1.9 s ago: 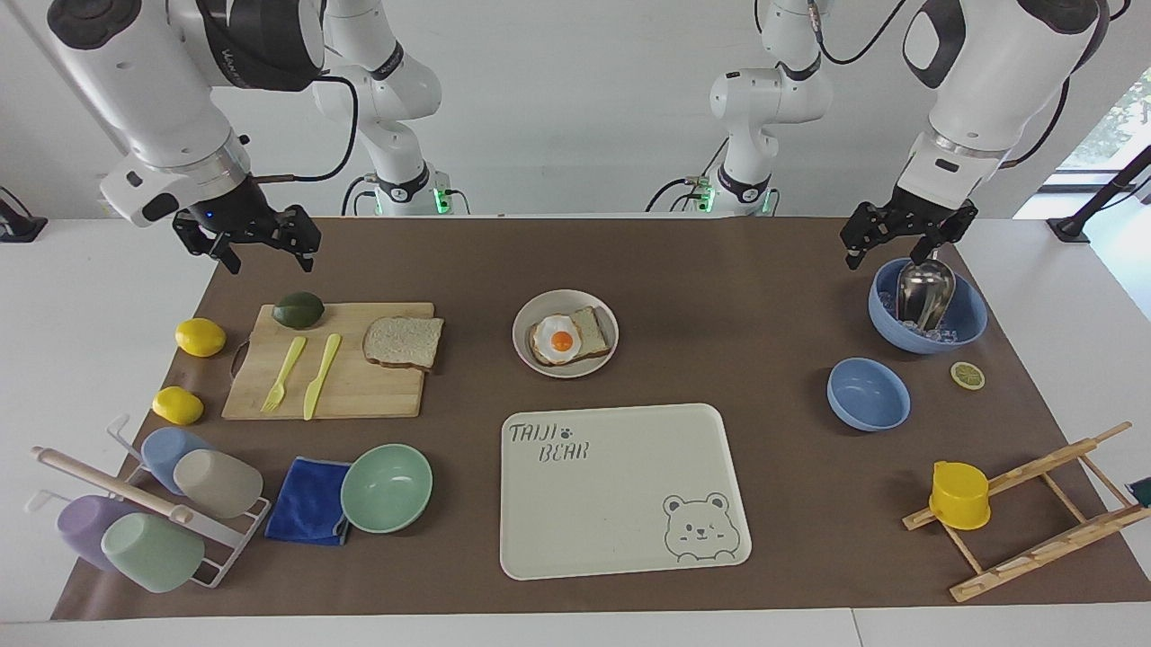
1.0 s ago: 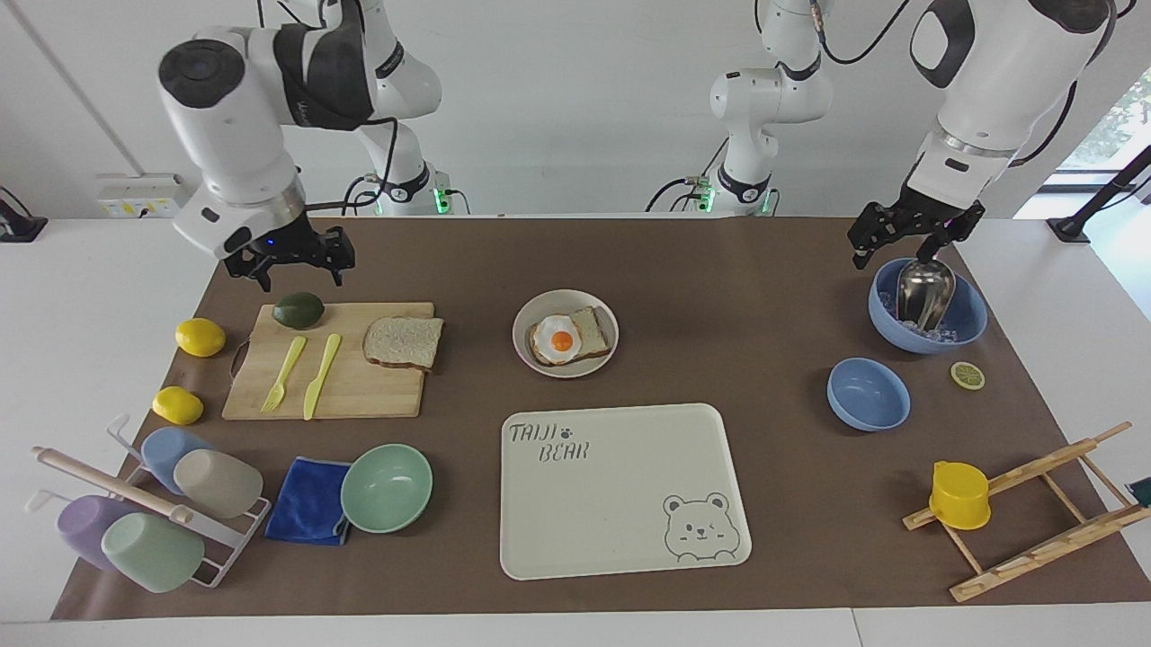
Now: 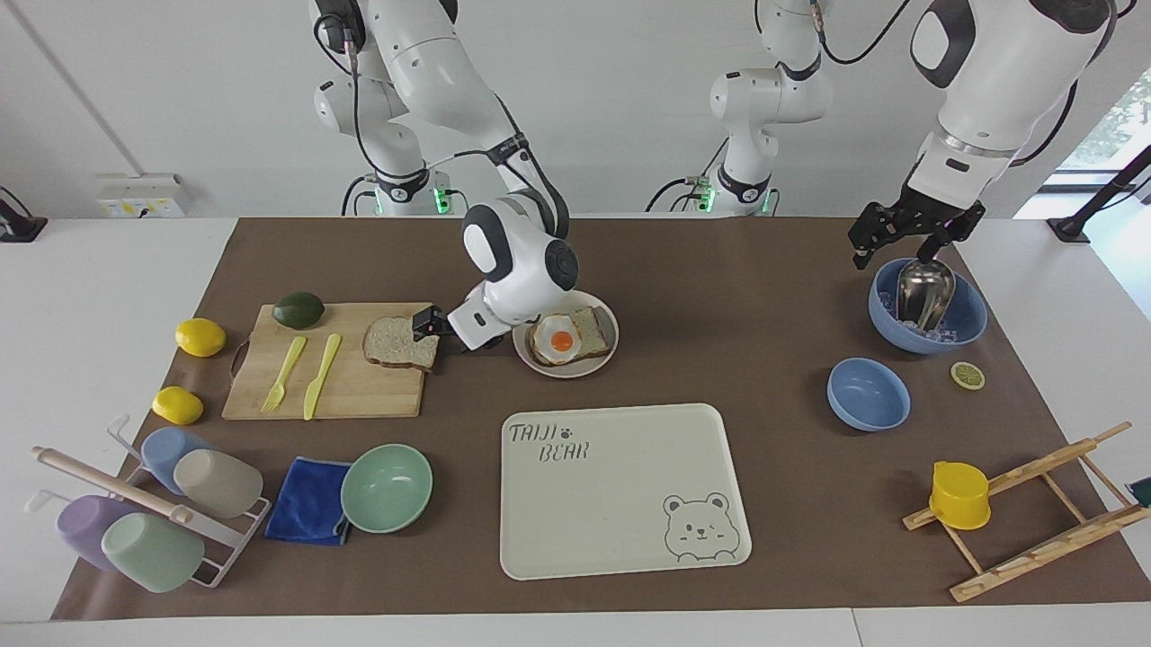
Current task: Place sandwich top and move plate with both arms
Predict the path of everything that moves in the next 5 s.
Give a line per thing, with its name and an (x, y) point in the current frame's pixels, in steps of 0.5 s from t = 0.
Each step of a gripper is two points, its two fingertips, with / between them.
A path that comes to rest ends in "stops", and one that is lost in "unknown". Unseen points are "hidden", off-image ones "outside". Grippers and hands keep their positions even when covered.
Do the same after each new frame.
plain bread slice: (403, 341) (403, 341) (402, 341) (400, 341) (395, 341) (391, 341) (420, 306) (486, 274) (538, 287) (551, 307) (552, 318)
robot's right gripper: (417, 337)/(461, 348) (414, 341)/(456, 352) (409, 339)/(450, 350) (408, 340)/(442, 349) (411, 341)/(435, 348) (417, 341)/(423, 343) (448, 301)/(451, 302) (489, 256)/(493, 256) (565, 269)/(568, 269) (565, 298)/(568, 298) (573, 308)/(577, 308)

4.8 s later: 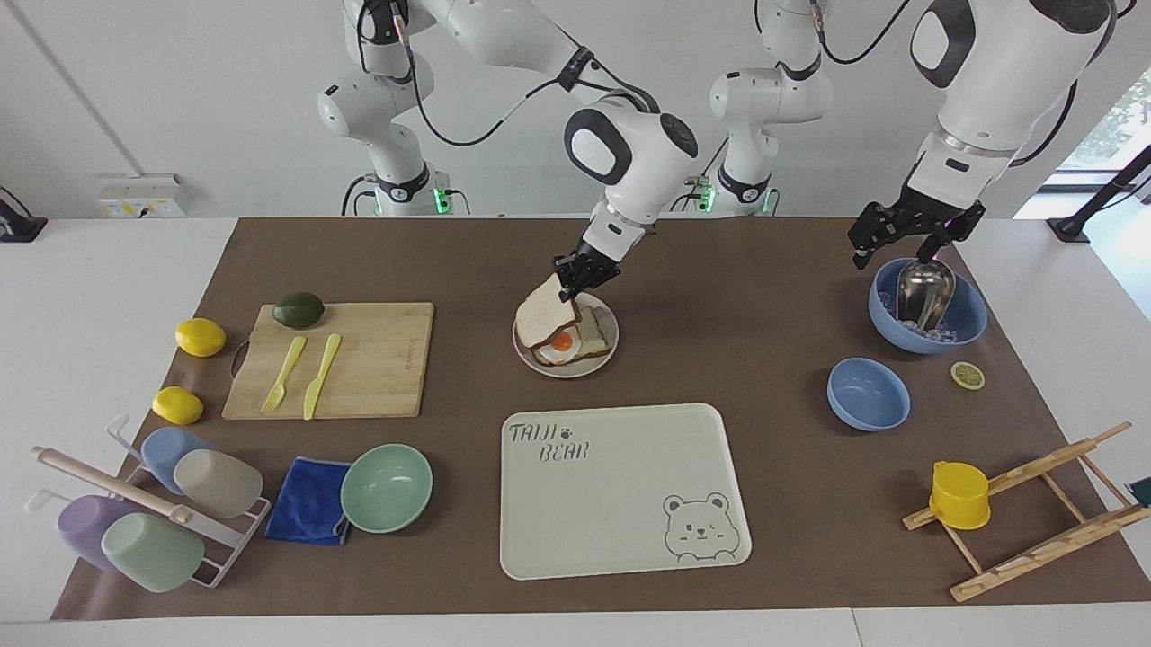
plain bread slice: (547, 313) (557, 323) (566, 325) stops
robot's left gripper: (864, 265)/(923, 259) (864, 265)/(923, 259) (864, 265)/(923, 259) (864, 265)/(923, 259) (864, 265)/(923, 259) (863, 265)/(922, 259) (845, 259)/(905, 255) (803, 264)/(859, 265) (729, 284)/(781, 291) (665, 319)/(715, 326) (626, 335)/(672, 341)
robot's right gripper: (563, 300)/(567, 300) (580, 314)/(583, 314) (595, 317)/(599, 317) (589, 325)/(592, 325) (591, 325)/(612, 324) (571, 317)/(619, 315) (451, 295)/(509, 297) (305, 251)/(369, 245) (296, 235)/(359, 230) (277, 238)/(340, 236) (255, 238)/(318, 237)

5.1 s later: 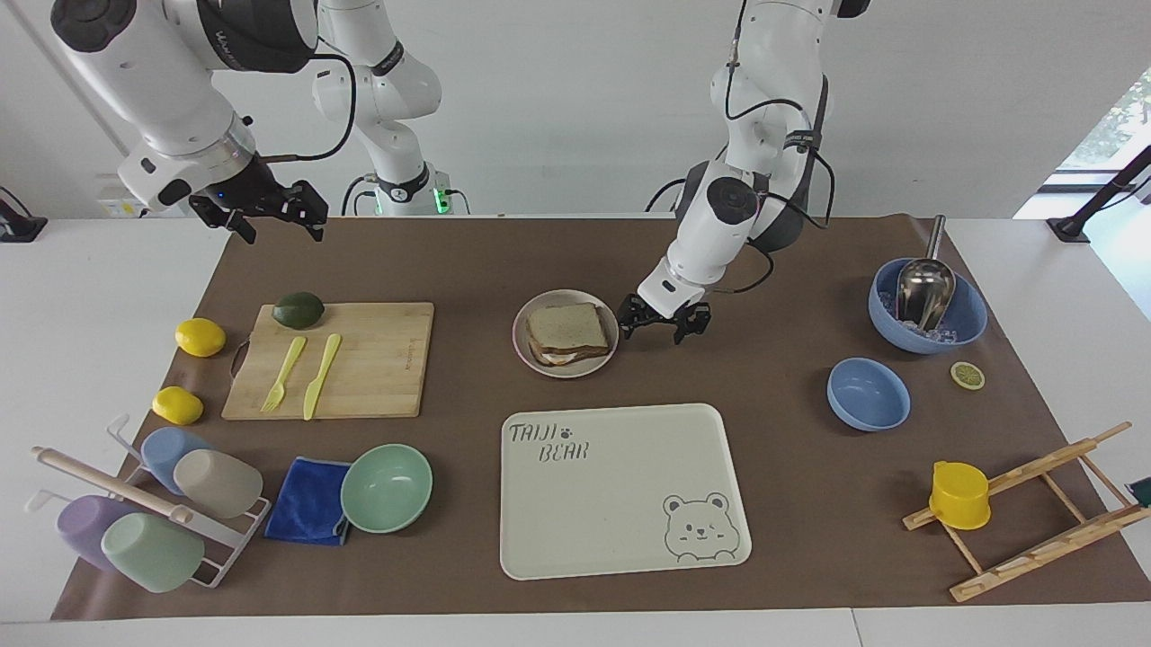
plain bread slice: (567, 327) (567, 327) (567, 327) (566, 327) (565, 322) (563, 322) (566, 329) (619, 371) (620, 431) (626, 480) (628, 487)
round white plate: (565, 332) (565, 332) (565, 332) (565, 332) (565, 329) (563, 329) (568, 334) (619, 376) (620, 433) (624, 484) (626, 492)
sandwich base bread slice: (568, 336) (568, 336) (568, 336) (568, 336) (566, 332) (565, 332) (569, 339) (622, 382) (624, 440) (628, 489) (629, 496)
robot's left gripper: (627, 336)/(673, 341) (613, 336)/(657, 339) (606, 332)/(640, 335) (604, 328)/(630, 331) (611, 328)/(613, 329) (609, 327)/(611, 327) (633, 336)/(635, 336) (674, 361)/(676, 361) (674, 410)/(676, 410) (675, 456)/(677, 455) (673, 464)/(675, 463)

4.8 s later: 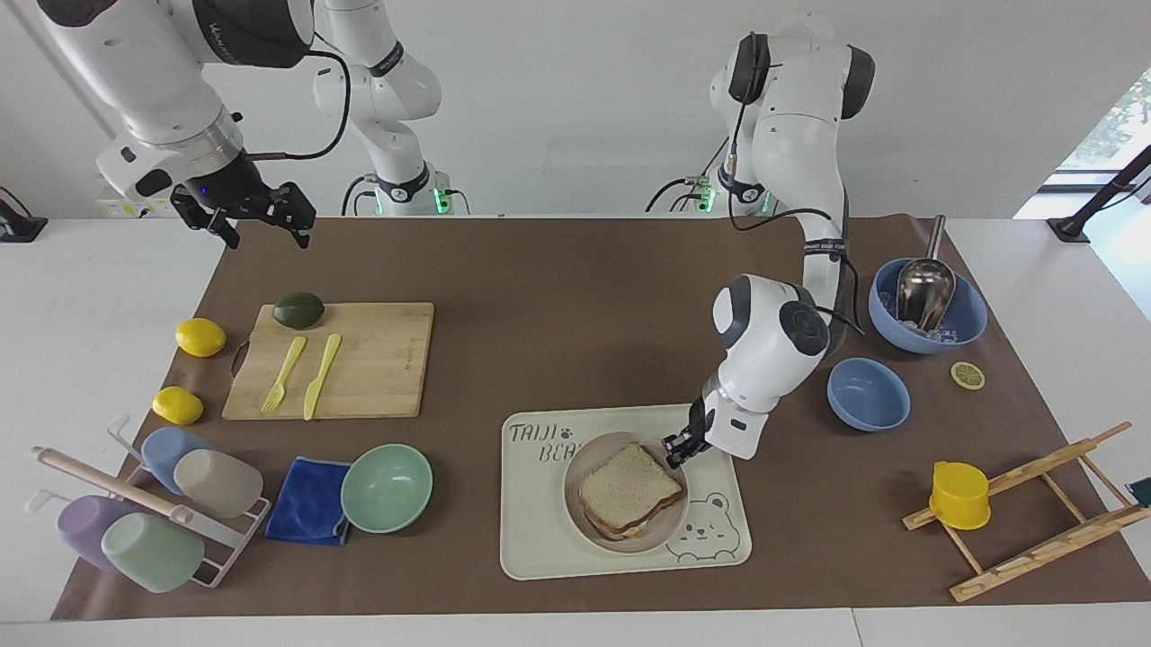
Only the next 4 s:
robot's left gripper: (673, 464)/(675, 463) (668, 464)/(684, 458) (696, 457)/(737, 442) (792, 417)/(837, 400) (833, 362)/(884, 348) (874, 276)/(930, 270) (830, 261)/(889, 260) (849, 251)/(909, 248) (855, 255)/(915, 252)

